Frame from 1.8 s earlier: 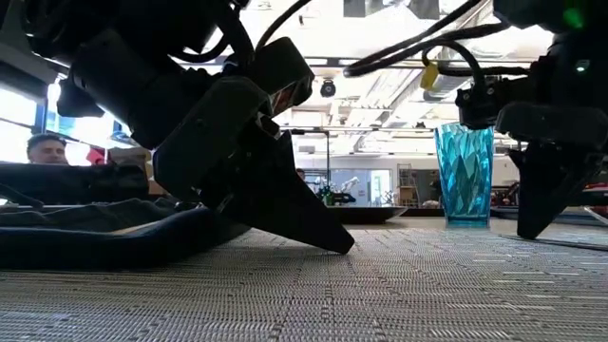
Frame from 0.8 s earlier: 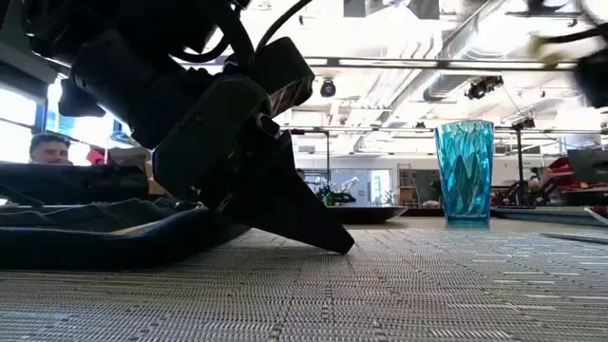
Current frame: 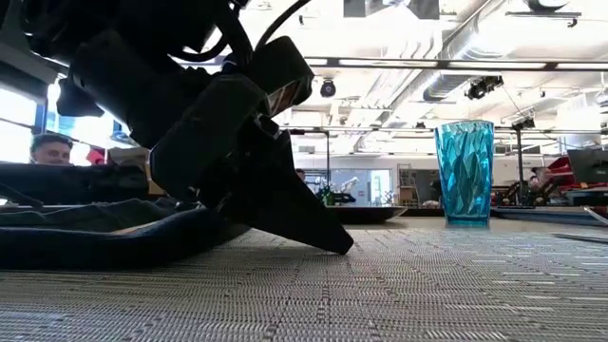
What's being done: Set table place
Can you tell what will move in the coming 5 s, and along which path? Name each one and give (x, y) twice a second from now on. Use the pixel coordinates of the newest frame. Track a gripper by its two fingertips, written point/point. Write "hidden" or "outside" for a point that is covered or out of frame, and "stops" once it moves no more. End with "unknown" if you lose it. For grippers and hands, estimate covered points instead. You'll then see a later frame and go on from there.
metal knife: (589, 239) (591, 239) (603, 238) hidden hidden (593, 239) stops

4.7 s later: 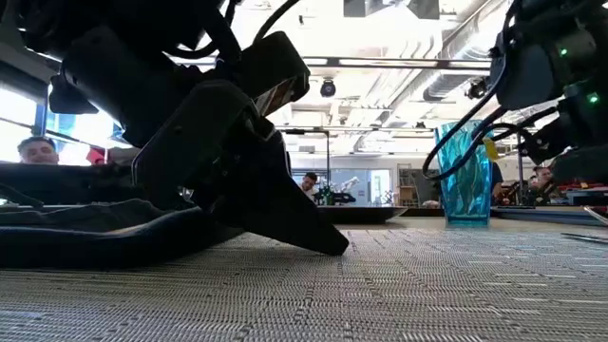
metal fork: (599, 218) (601, 216) (602, 214) (604, 212) (605, 212) hidden (581, 226) (576, 225) (576, 225) hidden hidden
right gripper: outside outside outside outside outside outside (588, 226)/(577, 223) (586, 205)/(576, 202) outside outside outside

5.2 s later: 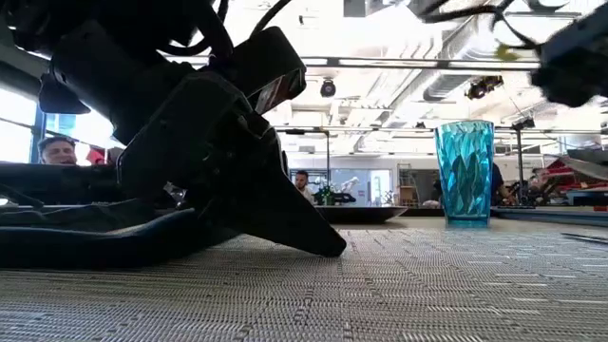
dark plate with brown inside: (349, 215) (349, 215) (349, 215) (349, 215) (349, 215) (349, 215) (349, 215) (345, 207) (352, 178) (376, 149) (428, 164)
left gripper: (338, 254)/(345, 245) (339, 253)/(345, 245) (339, 253)/(346, 244) (334, 240)/(341, 232) (326, 218)/(333, 211) (319, 206)/(328, 198) (321, 218)/(332, 208) (320, 210)/(329, 201) (321, 168)/(332, 156) (325, 121)/(342, 106) (327, 134)/(352, 110)
right gripper: outside outside outside outside outside (440, 125)/(421, 123) (445, 155)/(421, 154) (451, 166)/(428, 165) (462, 149)/(441, 146) (474, 122)/(454, 115) (478, 108)/(461, 97)

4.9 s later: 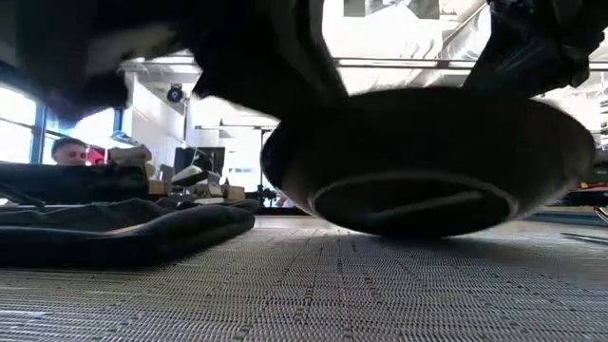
dark plate with brown inside: (427, 161) (435, 178) (438, 202) (429, 237) (429, 237) (418, 238) (405, 238) (392, 237) stops
blue faceted cup: hidden hidden (465, 173) (465, 173) (465, 173) (465, 173) (465, 173) (465, 173) (465, 173) (471, 170) (491, 162)
metal fork: (603, 216) hidden hidden hidden hidden (599, 219) (595, 221) (592, 224) stops
grey woven placemat: (309, 283) (309, 283) (309, 283) (309, 283) (309, 283) (305, 284) (301, 284) stops
dark folded napkin: (114, 234) (114, 234) (114, 234) (114, 234) (114, 234) (106, 235) (103, 235) stops
left gripper: (328, 128)/(350, 106) (322, 156)/(361, 127) (264, 177)/(318, 145) (128, 188)/(190, 160) outside outside outside outside outside (49, 101)/(74, 110) (65, 101)/(102, 109)
right gripper: (478, 107)/(460, 96) (481, 113)/(465, 99) (481, 122)/(466, 108) (479, 139)/(462, 127) (495, 207)/(485, 199) (496, 228)/(481, 225) (477, 190)/(463, 185) (452, 136)/(442, 129) (455, 127)/(444, 120) (466, 129)/(457, 121) (485, 130)/(484, 119)

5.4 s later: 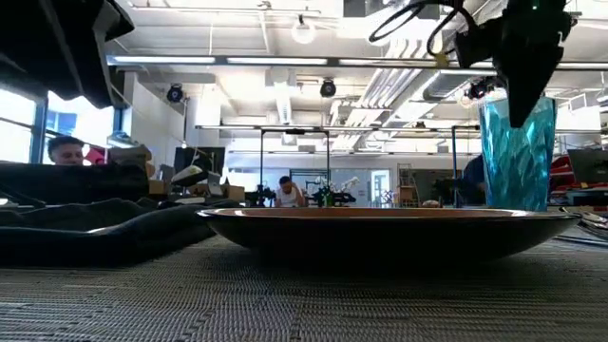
left gripper: (68, 98)/(106, 106) (81, 96)/(122, 106) (123, 85)/(152, 90) (166, 75)/(182, 75) (197, 61)/(203, 56) (185, 38)/(191, 32) (183, 34)/(189, 28) (182, 29)/(188, 23) (176, 41)/(182, 35) (167, 65)/(173, 59) (161, 81)/(167, 75)
right gripper: (516, 127)/(514, 116) (516, 121)/(516, 108) (500, 89)/(499, 79) (484, 58)/(482, 50) (474, 32)/(471, 27) (486, 36)/(483, 30) (486, 54)/(483, 49) (485, 72)/(482, 67) (485, 80)/(482, 74) stops

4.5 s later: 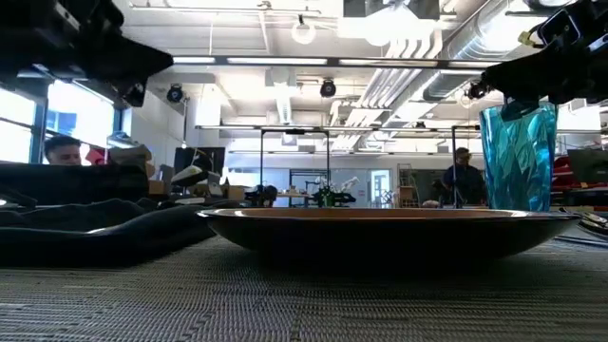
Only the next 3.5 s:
left gripper: (167, 65)/(173, 59) (161, 81)/(167, 75) (156, 97)/(160, 92) (152, 107)/(157, 102) stops

